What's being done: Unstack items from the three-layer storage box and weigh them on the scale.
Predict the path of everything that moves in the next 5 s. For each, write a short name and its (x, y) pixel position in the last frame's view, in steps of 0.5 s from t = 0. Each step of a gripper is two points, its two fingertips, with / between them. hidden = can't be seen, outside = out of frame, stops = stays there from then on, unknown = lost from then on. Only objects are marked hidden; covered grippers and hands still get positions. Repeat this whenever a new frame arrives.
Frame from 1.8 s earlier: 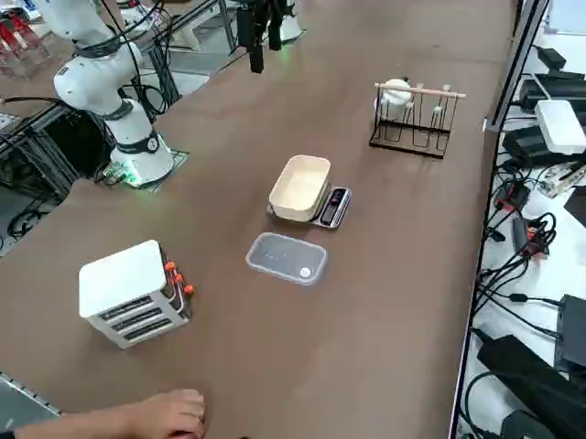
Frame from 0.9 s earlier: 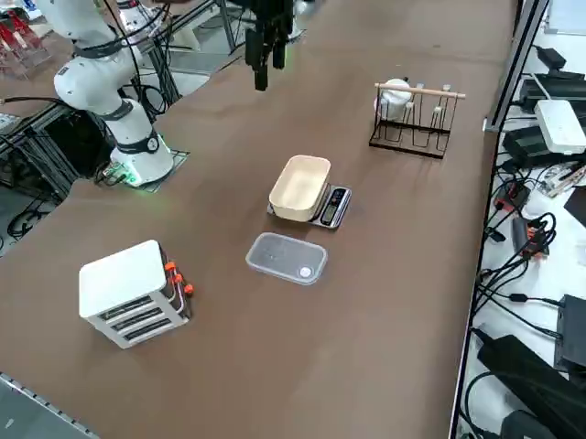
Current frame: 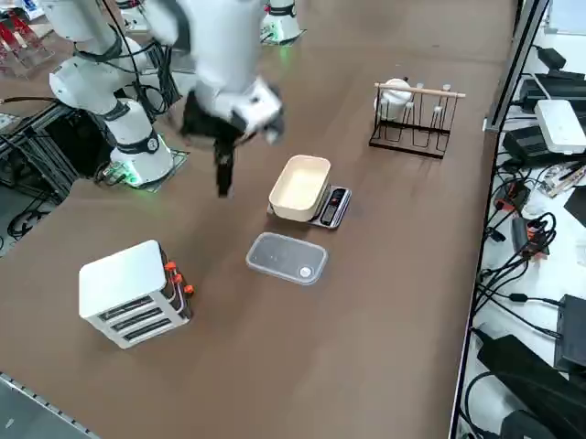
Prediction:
translucent drawer with orange handle: (142, 275) (142, 275) (142, 275) (142, 275) (142, 275) (142, 275) (142, 275) (146, 273) (155, 270) (167, 265) (183, 258)
brown ginger root: hidden hidden hidden hidden hidden hidden hidden hidden (168, 270) (174, 267) (188, 262)
gripper: (224, 192)/(224, 160) (176, 270)/(176, 240) (173, 271)/(172, 250) (178, 276)/(176, 255) (176, 280)/(174, 260) (174, 279)/(173, 261) (174, 275)/(173, 267) (173, 273)/(173, 268) (179, 271)/(178, 266) (209, 256)/(208, 252) (226, 249)/(224, 244)

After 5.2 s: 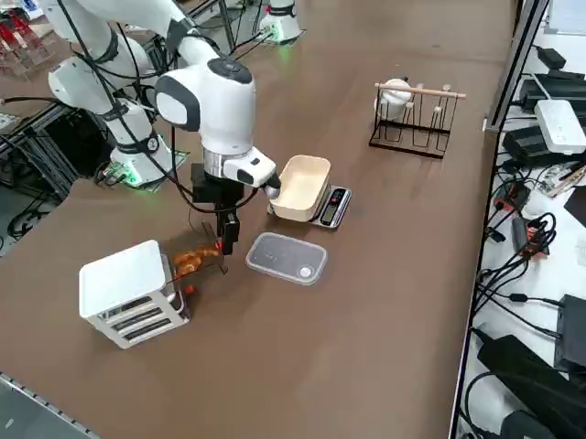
brown ginger root: (195, 259) (195, 260) (195, 260) (195, 261) (195, 261) (195, 261) (209, 230) (222, 200) (251, 180) (297, 170) (302, 189)
gripper: (226, 252)/(222, 237) (217, 242)/(207, 215) (189, 260)/(182, 234) (201, 269)/(194, 243) (203, 271)/(197, 246) (202, 268)/(198, 252) (201, 254)/(199, 242) (211, 211)/(210, 198) (266, 176)/(269, 165) (302, 180)/(306, 169) (298, 188)/(309, 164)

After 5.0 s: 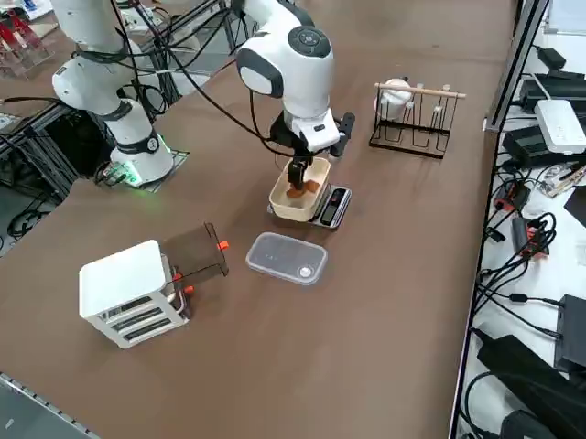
translucent drawer with orange handle: (193, 253) (193, 253) (193, 253) (186, 257) (172, 263) (157, 269) (151, 272) (147, 273) (143, 275) stops
gripper: (298, 188)/(309, 164) (275, 198)/(279, 177) (235, 223)/(235, 222) (223, 237)/(223, 237) (210, 246)/(210, 246) (188, 257)/(188, 257) (173, 261)/(173, 261) (172, 262)/(172, 261) (193, 255)/(192, 246) (202, 270)/(199, 255) (185, 283)/(184, 267)

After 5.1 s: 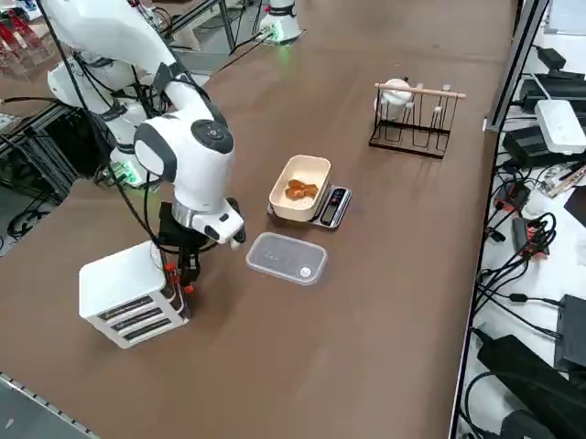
translucent drawer with orange handle: (151, 288) (151, 288) (151, 288) (151, 288) (170, 279) (189, 270) (195, 267) (197, 266) stops
gripper: (183, 285)/(182, 269) (183, 288)/(182, 273) (181, 287)/(180, 279) (181, 285)/(180, 281) (186, 283)/(186, 278) (215, 269)/(214, 265) (231, 259)/(230, 254) (241, 250)/(240, 223) (216, 249)/(216, 219) (202, 271)/(202, 241) (209, 275)/(208, 246)

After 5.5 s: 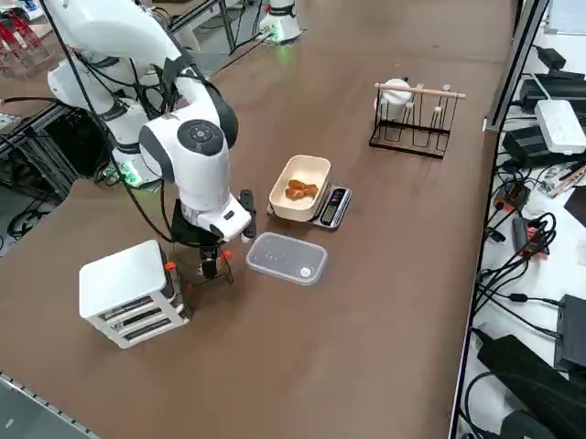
translucent drawer with orange handle: (200, 265) (200, 265) (200, 265) (200, 265) (200, 265) (200, 265) (200, 265) (200, 265) (200, 265) (200, 265) (188, 271)
pale garlic bulb: (210, 266) (208, 266) (206, 266) (220, 236) (240, 197) (271, 184) (293, 189) (302, 201) stops
gripper: (210, 278)/(210, 250) (209, 279)/(209, 254) (208, 277)/(209, 258) (205, 256)/(207, 237) (229, 212)/(232, 193) (281, 187)/(286, 171) (294, 192)/(300, 174) (289, 195)/(297, 170) (253, 222)/(253, 212) (238, 234)/(238, 233) (223, 248)/(223, 247)

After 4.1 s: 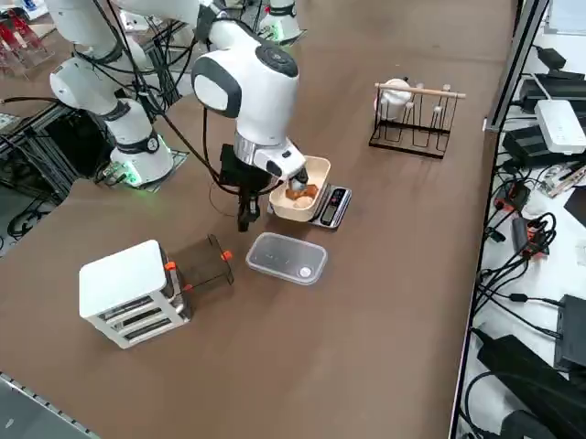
translucent drawer with orange handle: (200, 265) (200, 265) (183, 273) (167, 281) (158, 286) (154, 287) stops
gripper: (244, 227)/(243, 223) (234, 236)/(234, 236) (219, 251)/(219, 251) (194, 267)/(194, 266) (186, 272)/(186, 271) (178, 275)/(178, 274) (180, 273)/(180, 273) (207, 263)/(207, 259) (203, 290)/(201, 276) (195, 301)/(192, 283) (193, 303)/(191, 287)

